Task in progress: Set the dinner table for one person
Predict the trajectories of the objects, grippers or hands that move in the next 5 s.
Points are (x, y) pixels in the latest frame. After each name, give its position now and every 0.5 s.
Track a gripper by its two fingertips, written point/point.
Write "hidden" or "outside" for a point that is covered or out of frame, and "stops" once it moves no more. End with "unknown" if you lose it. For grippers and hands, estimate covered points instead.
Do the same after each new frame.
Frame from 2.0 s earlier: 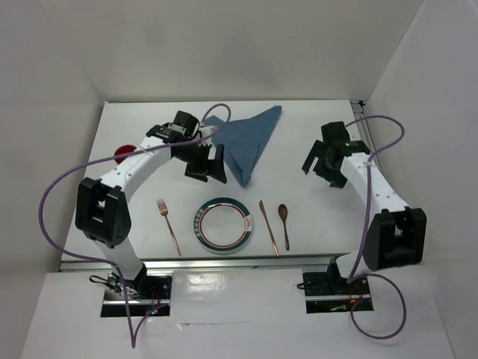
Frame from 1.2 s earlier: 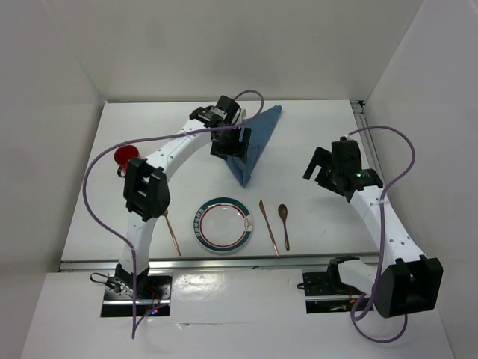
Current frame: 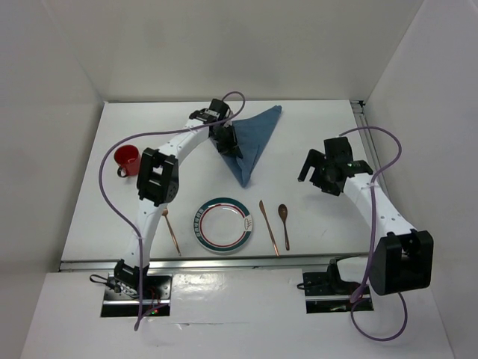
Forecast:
blue cloth placemat: (246, 140) (236, 142) (225, 151) (215, 159) (214, 159) (214, 159) (239, 118) (249, 159) (248, 160) (244, 163) (244, 162)
robot's left gripper: (240, 157)/(240, 157) (209, 152)/(209, 152) (185, 180)/(185, 180) (171, 174)/(171, 174) (168, 181)/(168, 181) (168, 178)/(168, 178) (204, 103)/(204, 103) (209, 183)/(209, 183) (206, 179)/(206, 179) (202, 183)/(202, 183) (202, 185)/(202, 185)
robot's right gripper: (300, 179)/(322, 189) (269, 164)/(290, 169) (218, 156)/(235, 156) (202, 165)/(216, 164) (183, 183)/(195, 181) (203, 171)/(203, 171) (255, 96)/(255, 96) (267, 178)/(277, 181) (232, 148)/(243, 147) (225, 160)/(235, 158) (233, 157)/(234, 157)

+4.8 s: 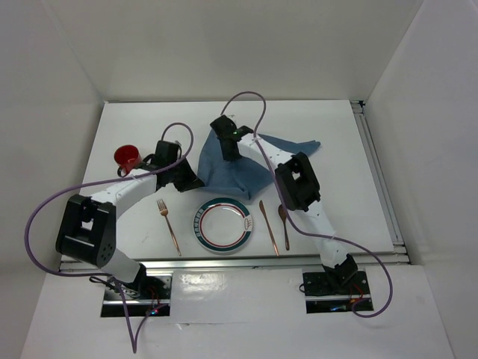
blue cloth placemat: (243, 163) (245, 159) (245, 134) (240, 142) (237, 153) (240, 156) (240, 156) (240, 156) (235, 157) (231, 157) (230, 157)
robot's left gripper: (202, 185)/(202, 185) (201, 183)/(201, 183) (193, 114)/(193, 114) (167, 103)/(167, 103) (184, 100)/(184, 100) (187, 131)/(204, 121) (194, 142)/(194, 142) (191, 169)/(191, 169) (186, 170)/(186, 170) (179, 161)/(179, 161) (123, 132)/(136, 122)
robot's right gripper: (232, 159)/(233, 159) (251, 136)/(252, 136) (294, 95)/(294, 95) (328, 86)/(328, 86) (309, 94)/(309, 94) (282, 115)/(300, 122) (292, 150)/(292, 150) (291, 172)/(291, 172) (285, 174)/(285, 174) (279, 172)/(279, 172) (274, 144)/(288, 147)

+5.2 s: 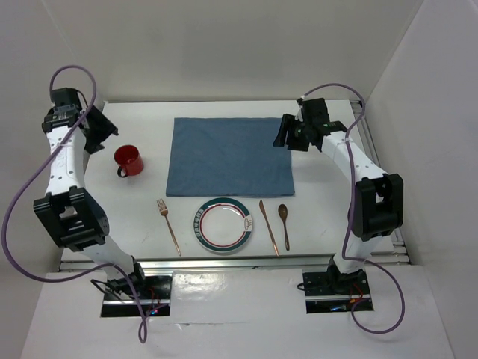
red mug: (128, 160) (128, 160) (130, 159) (160, 135) (197, 124) (228, 127) (264, 145) (294, 176) (302, 195) stops
robot's left gripper: (104, 146)/(117, 133) (112, 170)/(121, 159) (118, 166)/(119, 165) (134, 146)/(135, 145) (194, 119)/(195, 119) (205, 126)/(206, 125) (250, 141)/(251, 141) (293, 179)/(295, 179) (290, 192)/(292, 192) (292, 191)/(301, 194) (282, 159)/(292, 161)
robot's right gripper: (274, 144)/(288, 147) (273, 146)/(287, 149) (273, 148)/(287, 151) (272, 150)/(287, 153) (275, 151)/(289, 154) (280, 149)/(294, 153) (286, 145)/(300, 150) (329, 152)/(341, 163) (328, 179)/(339, 191) (315, 192)/(327, 203) (313, 200)/(316, 203)

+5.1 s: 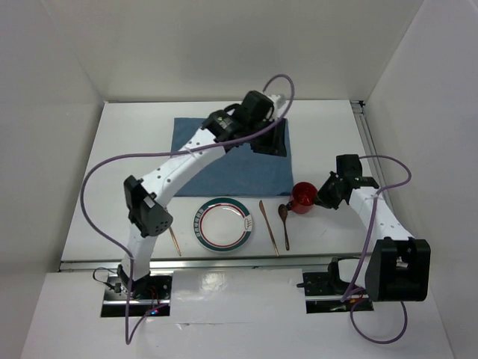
red mug: (303, 197) (300, 162) (281, 121) (272, 125) stops
white plate with green rim: (223, 225) (223, 225) (223, 225) (223, 225) (223, 225) (223, 225) (229, 217) (229, 182) (230, 164) (231, 156) (230, 158)
robot's left gripper: (275, 153)/(286, 154) (217, 139)/(228, 138) (195, 150)/(215, 149) (186, 183)/(206, 182) (181, 217)/(202, 217) (187, 219)/(204, 215) (202, 225)/(202, 225) (200, 180)/(200, 180) (207, 154)/(207, 154) (203, 158)/(213, 150) (177, 169)/(195, 161)
robot's right gripper: (314, 200)/(316, 202) (319, 154)/(319, 155) (288, 122)/(289, 123) (285, 128)/(286, 128) (274, 119)/(290, 127) (288, 98)/(308, 108) (309, 107)/(330, 119) (312, 108)/(333, 119) (307, 133)/(329, 143) (305, 154)/(327, 163) (303, 154)/(324, 163)

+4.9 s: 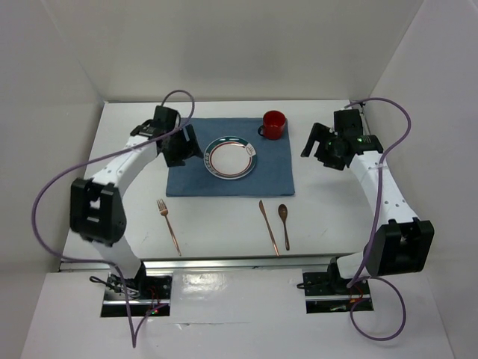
copper fork: (169, 226) (169, 226) (168, 224) (172, 199) (185, 163) (189, 161) stops
brown wooden spoon: (285, 225) (285, 225) (285, 225) (285, 225) (285, 225) (285, 225) (284, 223) (277, 200) (269, 174) (266, 162) (266, 162)
robot's left gripper: (184, 164)/(202, 156) (160, 228)/(177, 219) (169, 226)/(171, 225) (175, 179)/(175, 179) (186, 159)/(186, 159) (186, 158)/(191, 158) (170, 136)/(189, 134) (166, 149)/(182, 147) (166, 152)/(182, 149) (173, 154)/(189, 152) (174, 149)/(190, 147)
robot's right gripper: (303, 154)/(325, 164) (296, 155)/(317, 164) (295, 155)/(316, 164) (288, 159)/(309, 166) (274, 207)/(290, 212) (278, 225)/(290, 228) (284, 228)/(284, 228) (270, 187)/(270, 187) (268, 170)/(268, 170) (263, 166)/(276, 166) (263, 214)/(279, 213)

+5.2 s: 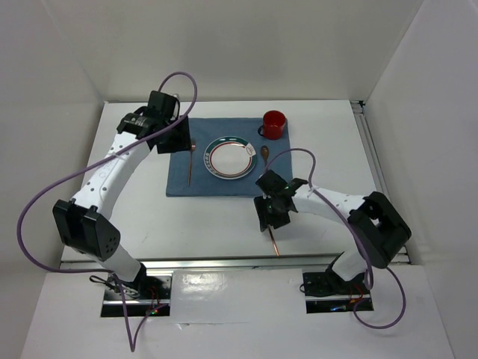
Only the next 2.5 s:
copper knife: (269, 227) (265, 212) (269, 179) (278, 162) stops
robot's left gripper: (175, 150)/(190, 148) (174, 154)/(190, 152) (173, 153)/(189, 151) (169, 152)/(186, 150) (169, 148)/(187, 145) (159, 139)/(183, 135)
robot's right gripper: (262, 229)/(274, 227) (266, 229)/(266, 229) (278, 166)/(278, 166) (277, 164)/(281, 164) (283, 145)/(306, 148) (315, 149)/(339, 160)

